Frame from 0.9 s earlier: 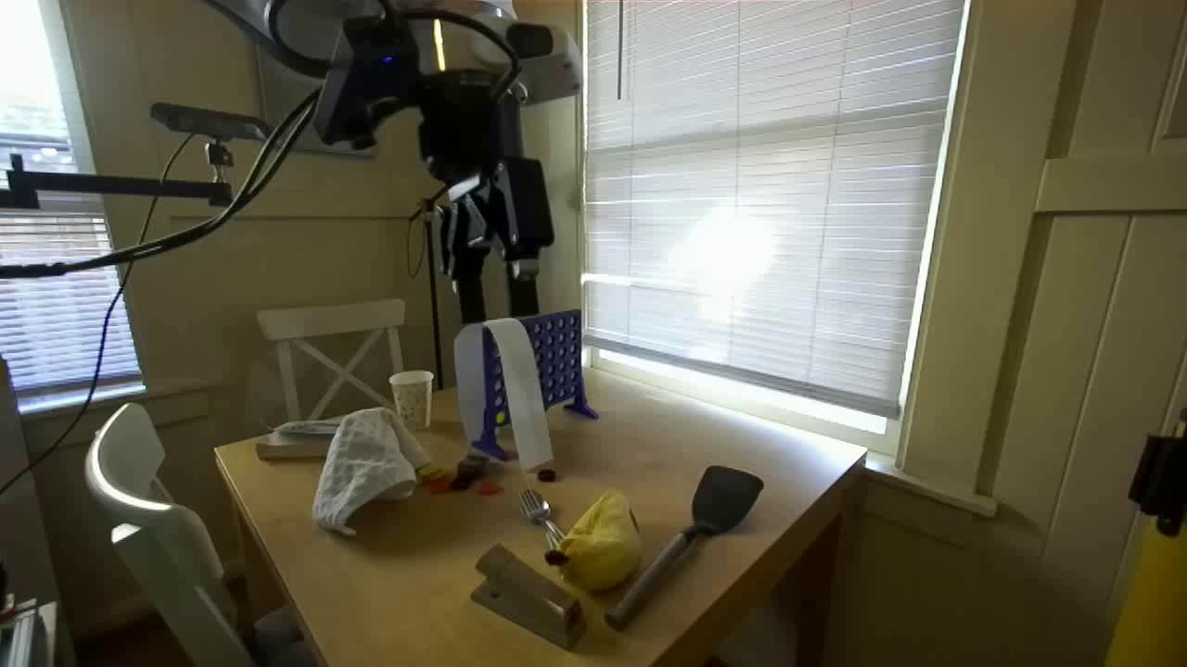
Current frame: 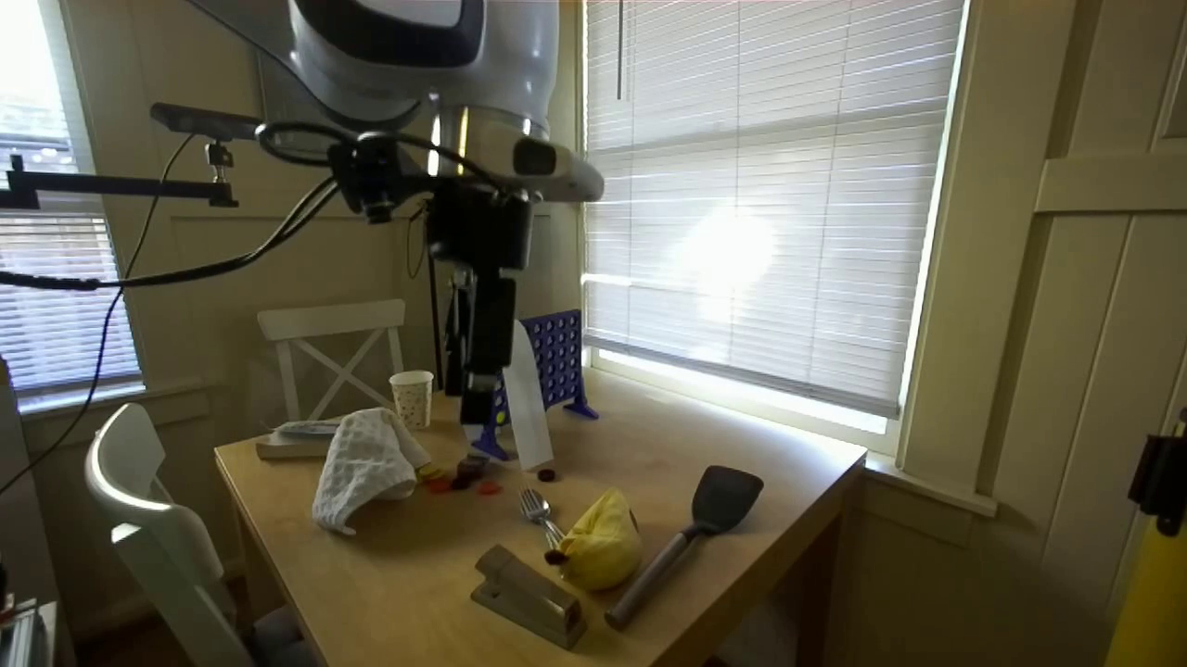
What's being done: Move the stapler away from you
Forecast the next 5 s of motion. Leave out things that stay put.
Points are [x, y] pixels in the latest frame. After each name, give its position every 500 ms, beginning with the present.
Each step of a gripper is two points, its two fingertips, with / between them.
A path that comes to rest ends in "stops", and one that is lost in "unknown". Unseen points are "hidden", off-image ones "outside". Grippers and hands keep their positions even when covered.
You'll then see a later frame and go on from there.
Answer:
gray stapler: [529, 597] [529, 597] [529, 597] [529, 597] [529, 597] [529, 597] [528, 598] [518, 598] [458, 511] [510, 406] [579, 408]
gripper: [479, 420]/[462, 397] [469, 522]/[484, 467] [478, 558]/[502, 496] [473, 561]/[502, 499] [469, 571]/[507, 513] [495, 601]/[528, 546] [520, 604]/[536, 575] [510, 605]/[524, 583] [441, 508]/[456, 491] [503, 387]/[514, 375] [570, 408]/[583, 396]

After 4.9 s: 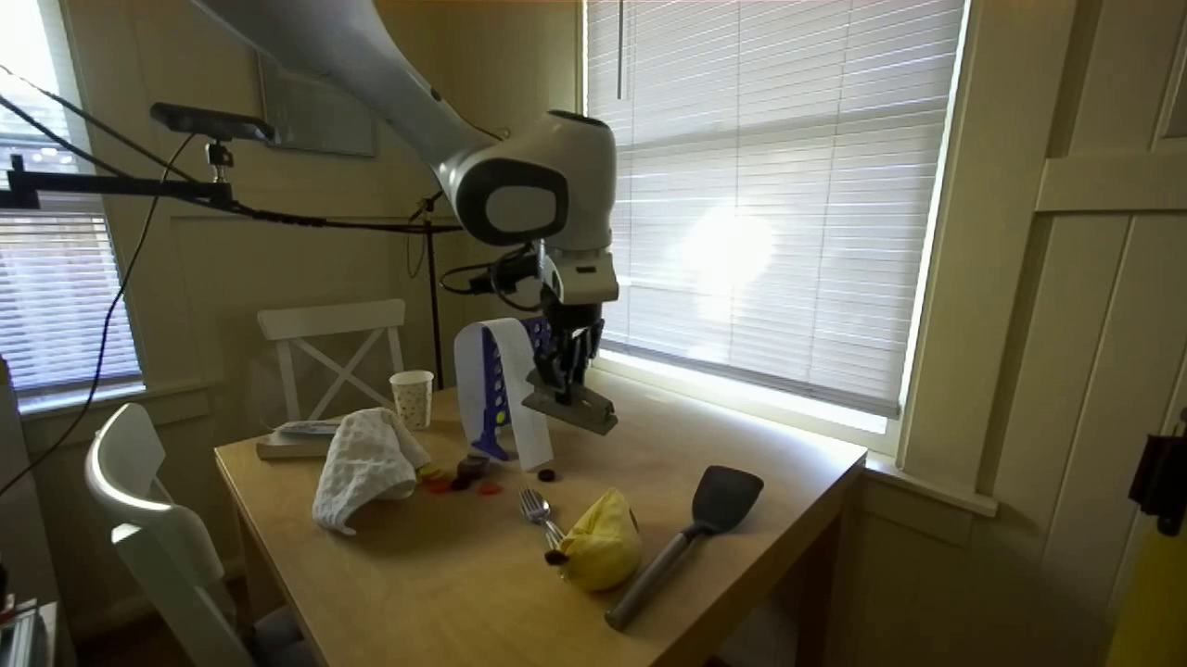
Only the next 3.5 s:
gray stapler: [571, 402] [624, 445] [641, 470] [647, 494] [644, 507] stops
gripper: [562, 403]/[574, 391] [614, 444]/[629, 432] [634, 472]/[651, 461] [638, 496]/[656, 486] [633, 504]/[651, 494] [629, 508]/[647, 499] [622, 502]/[647, 486] [584, 434]/[618, 407]

